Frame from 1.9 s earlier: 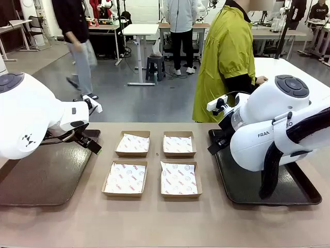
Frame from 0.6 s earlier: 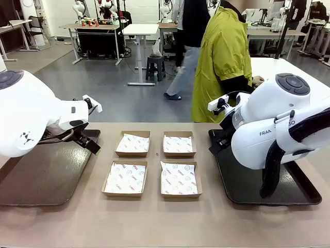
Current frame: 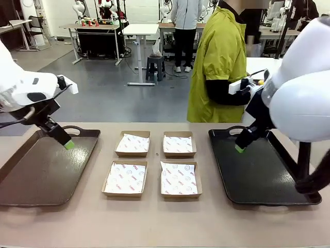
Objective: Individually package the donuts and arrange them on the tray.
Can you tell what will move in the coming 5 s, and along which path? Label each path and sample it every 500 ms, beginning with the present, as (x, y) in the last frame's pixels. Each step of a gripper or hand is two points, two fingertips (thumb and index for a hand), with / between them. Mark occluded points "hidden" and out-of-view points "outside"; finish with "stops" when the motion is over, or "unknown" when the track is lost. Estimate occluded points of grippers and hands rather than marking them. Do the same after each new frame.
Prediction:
yellow sprinkled donut: (265, 83) (254, 83) (243, 84) (230, 85) (210, 90) (187, 95) (179, 99) (177, 103) (172, 106) (170, 107) (175, 104)
purple drizzled donut: hidden hidden hidden (222, 90) (193, 92) (164, 95) (153, 98) (150, 102) (143, 105) (141, 106) (146, 103)
red glazed donut: hidden hidden hidden (204, 85) (182, 85) (160, 86) (153, 87) (151, 90) (145, 93) (143, 94) (149, 91)
chocolate sprinkled donut: hidden hidden hidden (214, 80) (198, 83) (180, 86) (177, 88) (176, 91) (170, 95) (169, 95) (174, 92)
small black serving tray: hidden hidden hidden (218, 89) (196, 91) (173, 94) (165, 97) (163, 100) (156, 104) (154, 105) (160, 101)
hand on the left: outside outside outside (202, 90)/(201, 95) (170, 88)/(168, 93) (141, 89)/(138, 94) (131, 91)/(128, 96) (127, 94)/(125, 98) (120, 96)/(117, 102) (118, 97)/(115, 102) (123, 94)/(121, 99)
hand on the right: outside outside outside (227, 79)/(230, 80) (216, 85)/(220, 86) (199, 90)/(204, 93) (197, 93)/(202, 96) (198, 97)/(202, 100) (193, 100)/(197, 103) (192, 101)/(195, 104) (195, 97)/(199, 101)
robot's left gripper: (71, 146)/(55, 133) (67, 148)/(51, 135) (73, 139)/(58, 136) (36, 101)/(39, 124) (4, 91)/(15, 121) outside/(1, 135) stops
robot's right gripper: (258, 136)/(238, 149) (263, 136)/(243, 150) (260, 143)/(240, 147) (283, 136)/(278, 115) (315, 137)/(319, 109) (319, 144)/(321, 118) stops

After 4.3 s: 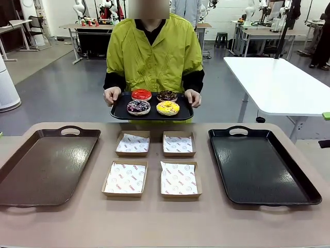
yellow sprinkled donut: (168, 108) (173, 105) (178, 102) (182, 99) stops
purple drizzled donut: (139, 107) (144, 104) (150, 101) (155, 98) stops
red glazed donut: (141, 95) (146, 92) (152, 89) (156, 87) stops
chocolate sprinkled donut: (167, 97) (172, 94) (177, 90) (180, 88) stops
small black serving tray: (152, 106) (158, 103) (163, 99) (167, 97) stops
hand on the left: (115, 98)/(113, 103) (121, 95)/(119, 100) (127, 92)/(125, 98) (131, 90)/(129, 95) stops
hand on the right: (190, 102)/(194, 105) (194, 99)/(198, 102) (197, 96)/(202, 99) (200, 94)/(205, 98) (200, 93)/(204, 96) (199, 93)/(205, 96) (199, 92)/(205, 95) (200, 91)/(205, 94) (201, 91)/(205, 95) outside outside
robot's right gripper: (320, 144)/(322, 118) (320, 144)/(322, 118) (320, 144)/(322, 118) (301, 129)/(296, 103) (247, 130)/(226, 115) (220, 164)/(194, 160) (218, 178)/(191, 176) (218, 177)/(191, 175) (218, 176)/(191, 174) (212, 172)/(186, 172) (211, 173)/(186, 173)

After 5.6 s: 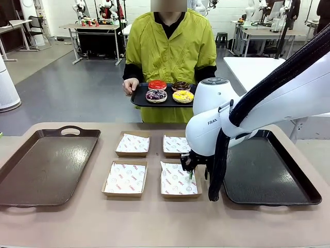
paper-lined cardboard box: (180, 179) (179, 179) (175, 178) (179, 153) (182, 128) (184, 112) (183, 112) (184, 112) (184, 112) (184, 113) (202, 115)
yellow sprinkled donut: (183, 97) (183, 97) (181, 97) (180, 96) (178, 95) (177, 93) (173, 89) (167, 92) (177, 106) (181, 112) (199, 115)
purple drizzled donut: (156, 96) (156, 96) (155, 96) (153, 96) (152, 96) (151, 96) (152, 97) (155, 100) (157, 101) (156, 100) (149, 98)
red glazed donut: (157, 85) (157, 85) (156, 85) (155, 85) (154, 85) (153, 85) (154, 87) (156, 89) (156, 90) (155, 90) (149, 89)
chocolate sprinkled donut: (181, 86) (181, 86) (180, 86) hidden hidden hidden hidden (179, 88) (180, 89) (178, 89) (173, 88)
small black serving tray: (169, 95) (168, 95) (167, 95) (166, 95) (164, 95) (164, 95) (165, 96) (168, 98) (169, 100) (167, 99) (161, 97)
hand on the left: (134, 89)/(131, 94) (133, 89)/(131, 94) (133, 88)/(130, 94) (151, 89)/(151, 92) (170, 89)/(172, 91) (182, 88)/(187, 92) (178, 83)/(182, 90) (172, 84)/(176, 88) (183, 90)/(182, 97) (147, 87)/(145, 98) (123, 92)/(120, 101)
robot's left gripper: outside/(1, 135) outside/(1, 135) outside/(1, 135) outside/(1, 135) outside/(1, 135) outside/(1, 135) outside/(1, 135) outside/(1, 135) outside/(1, 135) outside/(1, 135) (2, 100)/(7, 131)
robot's right gripper: (203, 178)/(193, 178) (199, 178)/(197, 178) (194, 174)/(194, 174) (201, 147)/(200, 147) (201, 115)/(201, 115) (201, 107)/(200, 107) (199, 106)/(199, 106) (200, 106)/(200, 106) (200, 106)/(200, 106) (200, 106)/(200, 106) (207, 105)/(207, 105)

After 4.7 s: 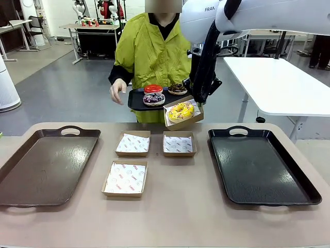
paper-lined cardboard box: (184, 113) (215, 117) (245, 136) (251, 146) (251, 146) (251, 146) (251, 146) (251, 156) (251, 165) (248, 167) (246, 170)
yellow sprinkled donut: (181, 112) (211, 118) (239, 138) (245, 148) (245, 149) (245, 149) (245, 149) (246, 158) (246, 167) (243, 169) (242, 172)
purple drizzled donut: (154, 99) (146, 97) (146, 97) (150, 95) (156, 95) stops
red glazed donut: (153, 89) (146, 89) (146, 88) (150, 87) (156, 87) stops
chocolate sprinkled donut: (177, 89) (170, 88) (171, 88) (175, 87) (180, 88) stops
small black serving tray: (166, 98) (158, 96) (159, 96) (163, 95) (169, 95) stops
hand on the left: (124, 92)/(122, 104) (122, 93)/(118, 98) (123, 93)/(120, 98) (127, 91)/(125, 96) (133, 91)/(130, 96) stops
hand on the right: outside (188, 94)/(194, 96) (190, 93)/(196, 96) (194, 93)/(200, 96) (202, 93)/(206, 97) stops
robot's left gripper: outside/(1, 135) (22, 94)/(20, 123) (80, 105)/(58, 121) (108, 135)/(82, 141) (119, 157)/(93, 160) (118, 174)/(92, 174) (118, 172)/(93, 173) (116, 175)/(91, 174) (120, 176)/(95, 175) stops
robot's right gripper: (200, 106)/(200, 106) (227, 107)/(226, 108) (265, 131)/(264, 131) (267, 143)/(266, 143) (267, 141)/(266, 141) (267, 141)/(266, 141) (267, 141)/(266, 141) (267, 146)/(267, 146) (267, 160)/(267, 160) (264, 162)/(264, 162) (262, 167)/(262, 167)

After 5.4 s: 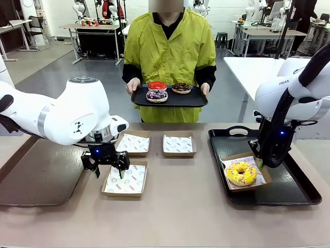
paper-lined cardboard box: (125, 179) (125, 179) (125, 175) (125, 172) (123, 137) (126, 117) (131, 111) stops
purple drizzled donut: (157, 96) (157, 96) (157, 95) (157, 95) (158, 94) (157, 93) (155, 93) (151, 86) (144, 86) (135, 107) (135, 112)
hand on the left: (134, 89)/(131, 95) (134, 89)/(131, 95) (134, 89)/(132, 94) (135, 88)/(132, 94) (135, 85)/(132, 92) (143, 79)/(138, 86) (155, 82)/(153, 89) (158, 79)/(155, 84) (154, 82)/(147, 85) (148, 104)/(139, 108) (143, 91)/(137, 94)
robot's left gripper: (117, 178)/(105, 178) (112, 178)/(111, 178) (111, 179)/(111, 179) (108, 171)/(108, 171) (102, 132)/(102, 132) (109, 111)/(108, 111) (114, 107)/(114, 107) stops
robot's right gripper: (268, 166)/(256, 164) (270, 165)/(254, 164) (275, 163)/(249, 160) (276, 154)/(254, 147) (328, 143)/(318, 123) outside outside stops

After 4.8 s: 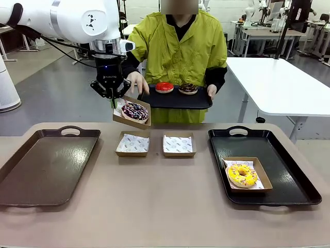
paper-lined cardboard box: (131, 112) (131, 112) (131, 112) (127, 113) (102, 117) (87, 130) (73, 143) (60, 153) (54, 157) (40, 167) (36, 172)
purple drizzled donut: (135, 112) (135, 112) (135, 113) (130, 114) (107, 118) (93, 131) (78, 144) (66, 155) (61, 158) (47, 169) (42, 173)
red glazed donut: (164, 87) (160, 87) (150, 88) (147, 91) (148, 90) (151, 88) (155, 87) (158, 86) stops
chocolate sprinkled donut: (188, 89) (184, 88) (174, 90) (171, 92) (172, 91) (176, 89) (179, 88) (182, 87) stops
small black serving tray: (175, 97) (171, 96) (161, 97) (158, 99) (159, 98) (162, 97) (166, 96) (169, 95) stops
hand on the left: (148, 93)/(140, 94) (134, 89)/(131, 95) (122, 89)/(119, 94) (121, 91)/(118, 96) (122, 93)/(119, 97) (126, 91)/(123, 96) (130, 90)/(127, 95) (133, 89)/(131, 94) stops
hand on the right: (210, 95)/(212, 98) (206, 94)/(208, 98) (196, 96)/(200, 99) (193, 97)/(196, 100) (195, 96)/(198, 99) (198, 95)/(201, 98) (201, 94)/(204, 97) (204, 93)/(207, 97) (205, 92)/(207, 96) (204, 92)/(207, 96) outside
robot's left gripper: (115, 107)/(115, 107) (115, 107)/(115, 107) (115, 107)/(115, 107) (115, 107)/(115, 107) (81, 114)/(81, 114) (53, 139)/(53, 139) (43, 146)/(42, 146) (43, 146)/(43, 146) (38, 150)/(37, 150) (20, 163)/(20, 163) (17, 169)/(16, 169)
robot's right gripper: outside outside outside outside (291, 121)/(281, 102) (250, 117)/(233, 103) (236, 125)/(217, 115) (236, 125)/(217, 114) (230, 126)/(209, 118) (214, 132)/(192, 129) (206, 140)/(185, 137)

